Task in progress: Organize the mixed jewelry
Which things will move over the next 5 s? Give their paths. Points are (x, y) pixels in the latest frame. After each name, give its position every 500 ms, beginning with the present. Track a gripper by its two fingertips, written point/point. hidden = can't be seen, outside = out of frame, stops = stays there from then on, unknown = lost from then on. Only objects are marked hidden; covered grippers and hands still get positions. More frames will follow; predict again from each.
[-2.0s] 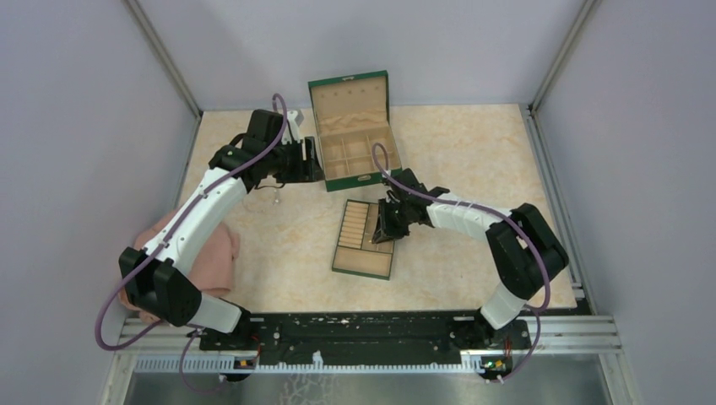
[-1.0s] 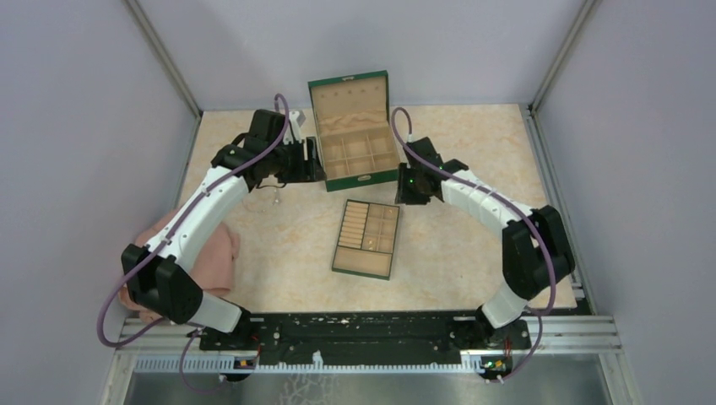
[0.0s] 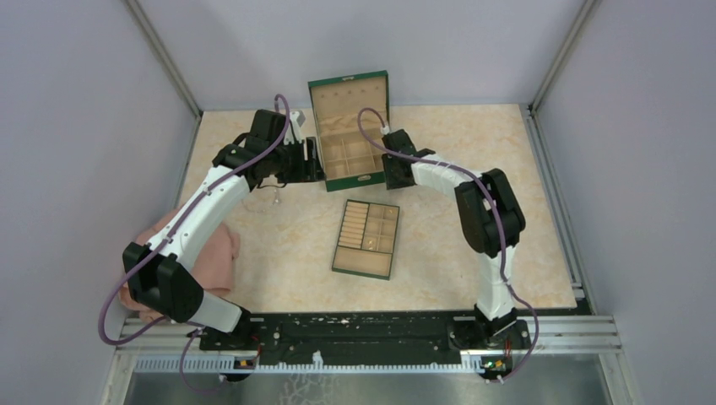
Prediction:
robot's right gripper: (391, 186)/(400, 184) (392, 185)/(399, 183) (398, 184)/(401, 184) (418, 201)/(422, 201) (417, 208)/(423, 207) (409, 195)/(417, 194) (410, 200)/(418, 199) (409, 202)/(417, 200) (415, 200)/(420, 199) stops

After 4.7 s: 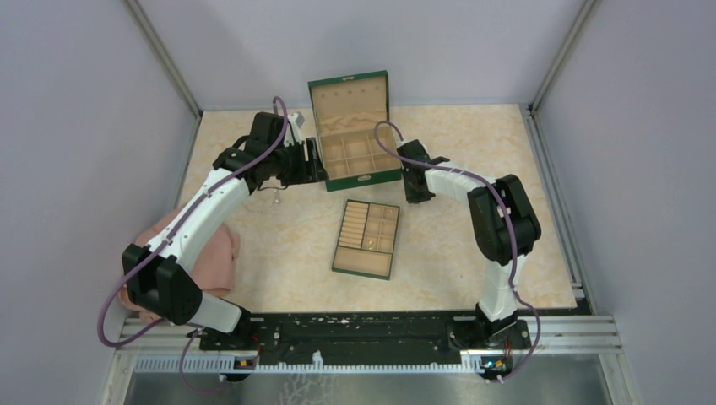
green tray with beige compartments: (367, 238) (367, 238) (367, 238) (367, 238) (367, 238) (367, 238) (367, 238) (367, 238) (368, 238) (379, 236) (379, 209)
small gold earring: (370, 244) (370, 244) (370, 244) (370, 244) (370, 244) (370, 244) (370, 244) (370, 244) (372, 243) (384, 241) (386, 215)
small gold earring: (411, 202) (411, 202) (411, 201) (409, 202) (401, 208) (391, 215) (390, 216) (390, 216) hidden hidden hidden
robot's right gripper: (416, 201)/(419, 200) (417, 201)/(418, 201) (418, 198)/(420, 198) (413, 198)/(414, 198) (395, 205)/(396, 205) (390, 212)/(393, 212) (392, 205)/(401, 204) (391, 226)/(401, 227) (392, 233)/(398, 234) (406, 231)/(407, 232) (418, 210)/(419, 210)

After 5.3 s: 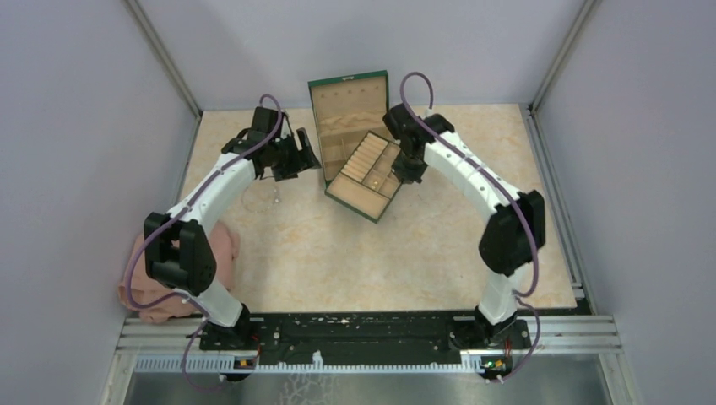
green tray with beige compartments: (367, 176) (368, 148) (360, 147) (358, 148) (356, 150) (357, 149) (361, 147) (360, 147) stops
small gold earring: (376, 183) (375, 155) (363, 154) (359, 156) (356, 157) (356, 157) (361, 152) (359, 154) (356, 155) stops
robot's left gripper: (298, 175)/(320, 166) (283, 171)/(306, 160) (282, 176)/(305, 166) (279, 179)/(303, 169) (277, 180)/(301, 170) (277, 180)/(301, 170) (277, 182)/(300, 172) (276, 183)/(299, 173) (275, 186)/(299, 176) (276, 188)/(299, 177) (277, 193)/(300, 182)
robot's right gripper: (405, 181)/(406, 181) (398, 167)/(399, 168) (383, 169)/(383, 170) (376, 171)/(376, 172) (376, 171)/(376, 172) (377, 170)/(377, 171) (381, 166)/(381, 167) (377, 167)/(377, 168) (374, 169)/(374, 170) stops

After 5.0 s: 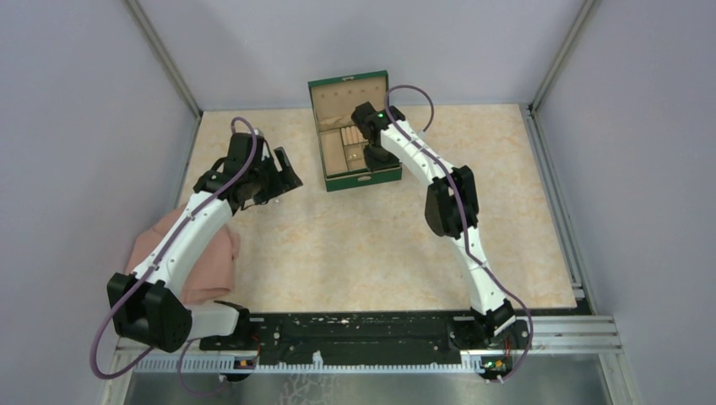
robot's left gripper: (277, 193)/(300, 182) (277, 193)/(300, 182) (277, 193)/(300, 182) (282, 182)/(306, 172) (291, 169)/(315, 160) stops
robot's right gripper: (371, 170)/(371, 171) (370, 174)/(370, 175) (369, 166)/(371, 171) (385, 146)/(392, 151) (393, 126)/(400, 126) (389, 140)/(397, 138) (388, 151)/(394, 150) (389, 148)/(392, 148) (391, 146)/(392, 146) (390, 141)/(391, 141) (391, 152)/(391, 152)

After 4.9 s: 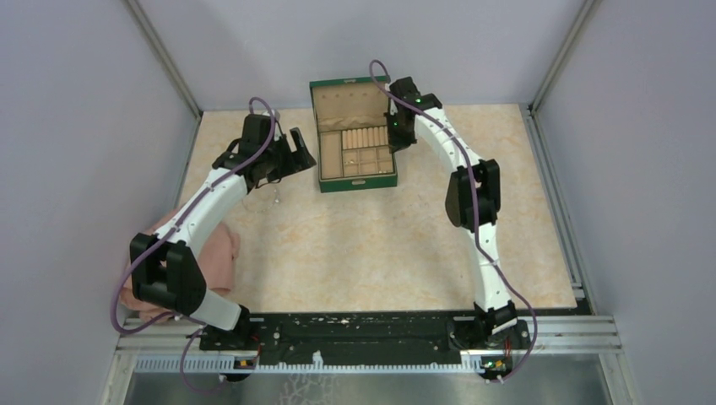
robot's left gripper: (290, 171)/(314, 162) (293, 173)/(317, 165) (304, 168)/(326, 163) (309, 168)/(329, 165) (314, 173)/(328, 171) (307, 171)/(327, 169) (335, 147)/(355, 148) (331, 156)/(348, 156) (336, 158)/(346, 157) (340, 156)/(344, 156) (342, 157)/(342, 157)
robot's right gripper: (391, 152)/(391, 152) (390, 153)/(391, 153) (389, 158)/(397, 157) (388, 162)/(399, 163) (389, 168)/(398, 168) (391, 170)/(401, 171) (409, 156)/(421, 157) (425, 172)/(437, 173) (429, 179)/(441, 181) (433, 181)/(445, 183) (435, 182)/(447, 183)

